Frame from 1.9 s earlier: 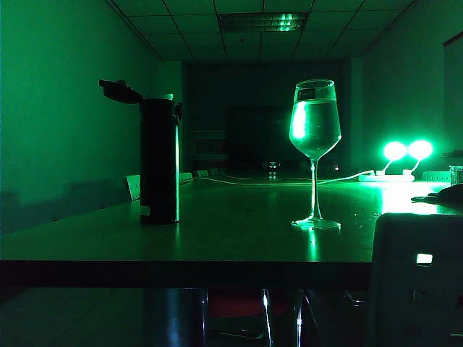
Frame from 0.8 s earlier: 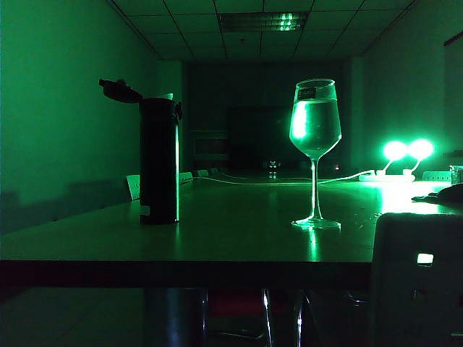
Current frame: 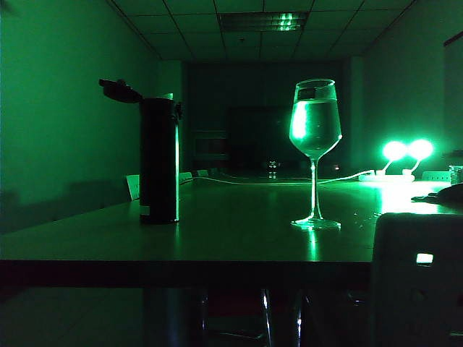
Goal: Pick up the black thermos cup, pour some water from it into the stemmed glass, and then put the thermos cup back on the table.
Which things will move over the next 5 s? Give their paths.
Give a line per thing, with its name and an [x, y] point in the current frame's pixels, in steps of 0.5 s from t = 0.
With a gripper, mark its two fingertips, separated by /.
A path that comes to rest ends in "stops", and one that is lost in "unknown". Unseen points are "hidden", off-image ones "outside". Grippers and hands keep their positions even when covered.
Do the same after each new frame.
black thermos cup: [158, 158] [158, 158] [158, 158] [158, 158] [159, 158] [163, 158] [169, 142] [186, 97] [196, 92] [200, 88] [215, 85]
left gripper: outside [96, 116]/[143, 102] [121, 143]/[163, 135] [139, 160]/[177, 157] [149, 159]/[183, 159] [161, 154]/[188, 153] [168, 142]/[195, 140] [180, 97]/[206, 93] [193, 93]/[219, 100] [200, 88]/[224, 98] [216, 86]/[238, 98]
right gripper: outside [342, 1]/[387, 15] [337, 5]/[382, 16] [335, 8]/[380, 16] [336, 9]/[381, 16] [336, 13]/[381, 19] [336, 14]/[381, 20] [336, 14]/[381, 20] [343, 14]/[388, 20] [337, 35]/[381, 42] [332, 49]/[376, 57]

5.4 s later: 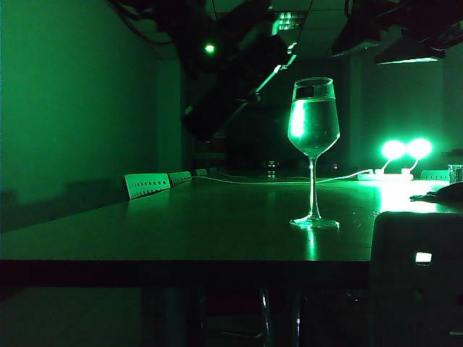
black thermos cup: [237, 85] [240, 87] [240, 84] [241, 81] [246, 79] [244, 75] [243, 72] [241, 68] [239, 65] [240, 56] [245, 48]
left gripper: [237, 86]/[259, 100] [239, 87]/[259, 103] [239, 85]/[257, 102] [239, 83]/[256, 101] [242, 82]/[257, 102] [241, 79]/[254, 99] [240, 75]/[251, 96] [239, 70]/[249, 92] [239, 68]/[246, 91] [240, 59]/[247, 82] [245, 51]/[252, 74]

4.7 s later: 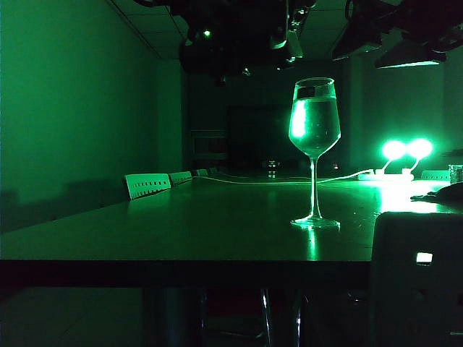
black thermos cup: [242, 49] [247, 47] [248, 47] [249, 44] [248, 43] stops
left gripper: [242, 52]/[249, 74] [248, 50]/[253, 73] [248, 50]/[253, 73] [250, 47]/[254, 70] stops

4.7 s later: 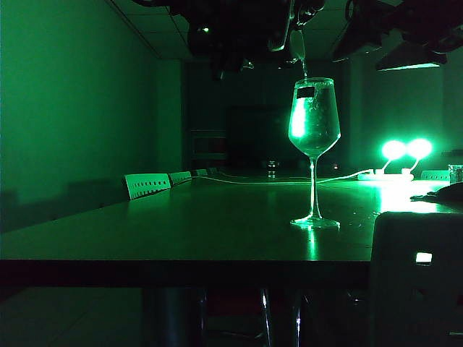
black thermos cup: [247, 40] [247, 40] [248, 40] [251, 45] [258, 48] [223, 37] [212, 41] [208, 84] [174, 119] [175, 156] [178, 158]
left gripper: [249, 44]/[252, 67] [249, 44]/[256, 66] [250, 44]/[260, 65] [251, 45]/[273, 55] [254, 43]/[282, 46] [215, 31]/[245, 32] [205, 33]/[235, 35] [204, 80]/[233, 83] [171, 118]/[198, 118] [173, 153]/[200, 153] [174, 154]/[204, 154]
right gripper: [333, 59]/[375, 68] [333, 59]/[375, 68] [333, 59]/[375, 68] [333, 58]/[375, 67] [333, 53]/[375, 62] [334, 45]/[376, 55] [334, 42]/[377, 52] [334, 45]/[377, 52] [334, 49]/[376, 55] stops

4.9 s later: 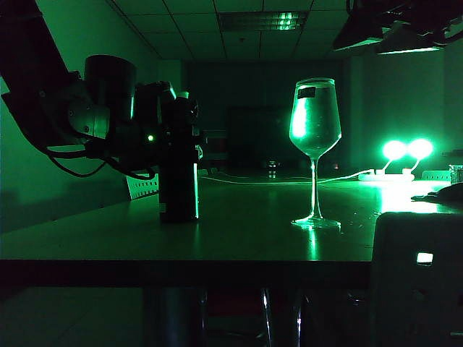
black thermos cup: [177, 158] [182, 158] [185, 158] [188, 158] [194, 158] stops
left gripper: [174, 154]/[202, 154] [174, 154]/[210, 154] [172, 154]/[216, 153] [170, 144]/[215, 139] [170, 153]/[211, 143] [155, 156]/[197, 142] [132, 69]/[176, 45] outside outside outside outside
right gripper: [333, 48]/[376, 52] [333, 48]/[376, 52] [333, 48]/[376, 52] [338, 38]/[382, 42] [349, 18]/[391, 23] outside outside outside outside outside outside

